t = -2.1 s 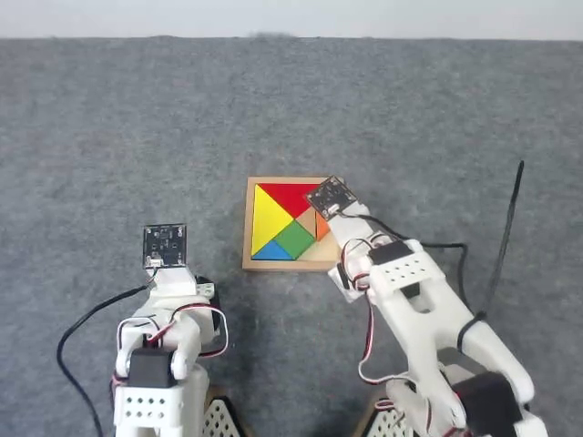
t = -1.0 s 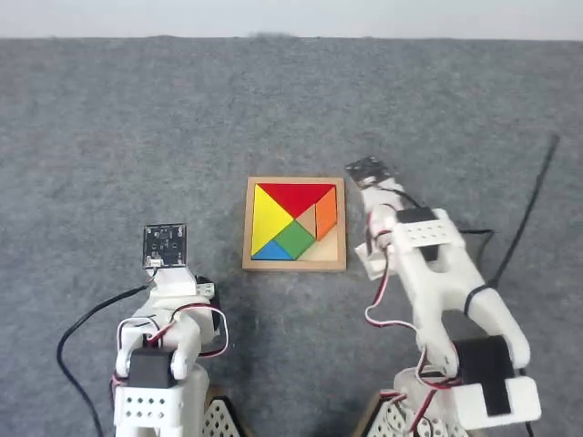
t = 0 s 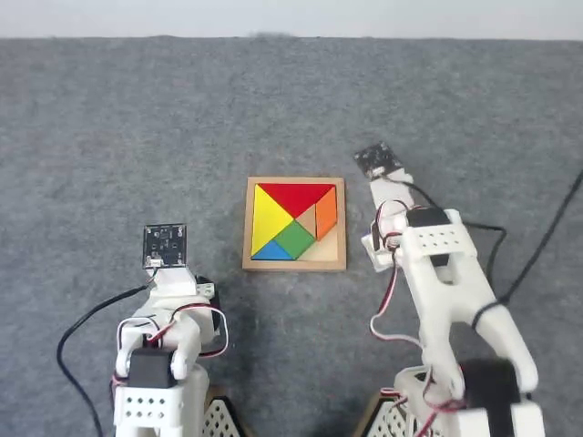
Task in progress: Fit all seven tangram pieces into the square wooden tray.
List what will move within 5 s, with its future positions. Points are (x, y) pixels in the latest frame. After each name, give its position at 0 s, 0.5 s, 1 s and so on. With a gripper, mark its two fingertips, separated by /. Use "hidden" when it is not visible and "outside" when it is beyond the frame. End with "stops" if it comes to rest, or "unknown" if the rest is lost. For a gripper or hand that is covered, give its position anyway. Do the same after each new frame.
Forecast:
purple triangle tangram piece: hidden hidden (392, 252) (362, 266) (323, 285) (291, 300) hidden hidden hidden hidden (325, 237)
right gripper: (381, 244)/(398, 237) (381, 250)/(394, 242) (382, 249)/(395, 242) (366, 246)/(375, 237) (344, 242)/(348, 230) (321, 247)/(323, 232) (296, 284)/(305, 269) (283, 297)/(295, 280) (282, 307)/(291, 293) (281, 300)/(287, 291) (322, 239)/(332, 237)

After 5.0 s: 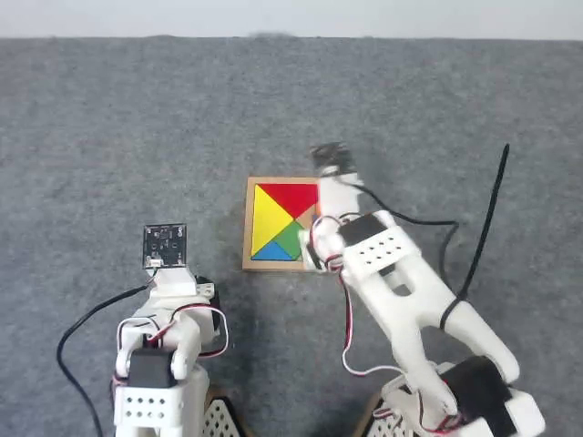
purple triangle tangram piece: (325, 237) (313, 209) (302, 216) (295, 224) (278, 221) (278, 221) (278, 221) (282, 216) (282, 216) hidden hidden
right gripper: (322, 239)/(332, 237) (309, 214)/(319, 215) (299, 219)/(309, 221) (300, 218)/(315, 220) (303, 213)/(321, 212) (271, 230)/(288, 224) (277, 244)/(291, 236) (317, 226)/(329, 222) (287, 201)/(297, 198) (277, 214)/(286, 210) (289, 231)/(297, 227)

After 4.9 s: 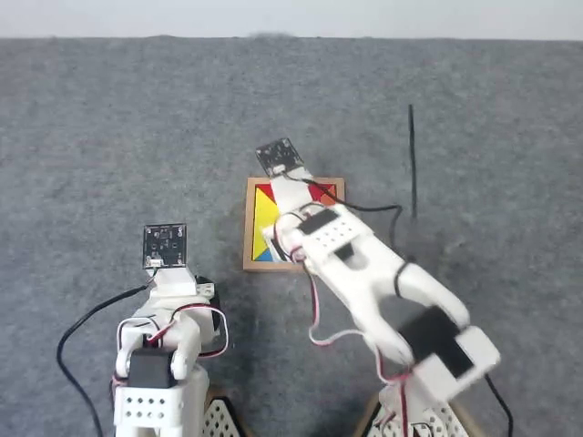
right gripper: (289, 233)/(297, 229) (290, 225)/(298, 220) (291, 216)/(299, 212) (296, 229)/(304, 225) (311, 249)/(319, 246) (329, 260)/(337, 256) (333, 262)/(341, 259) (332, 261)/(340, 258) (331, 266)/(340, 263) (330, 262)/(338, 259) (329, 257)/(337, 254)

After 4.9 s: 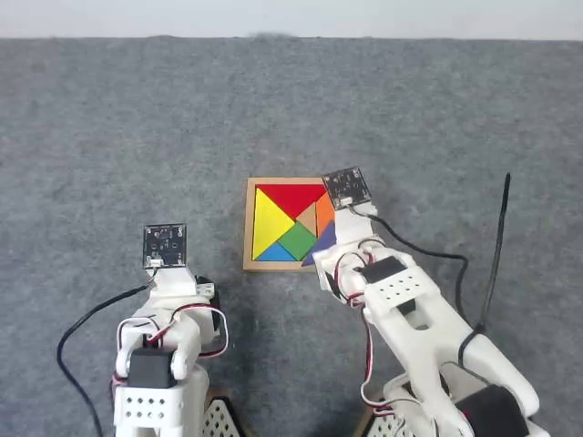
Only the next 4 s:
right gripper: (329, 258)/(337, 254) (328, 256)/(336, 252) (325, 250)/(333, 247) (320, 248)/(328, 244) (314, 245)/(322, 241) (312, 240)/(320, 237) (343, 257)/(351, 254) (380, 273)/(388, 271) (391, 276)/(399, 274)

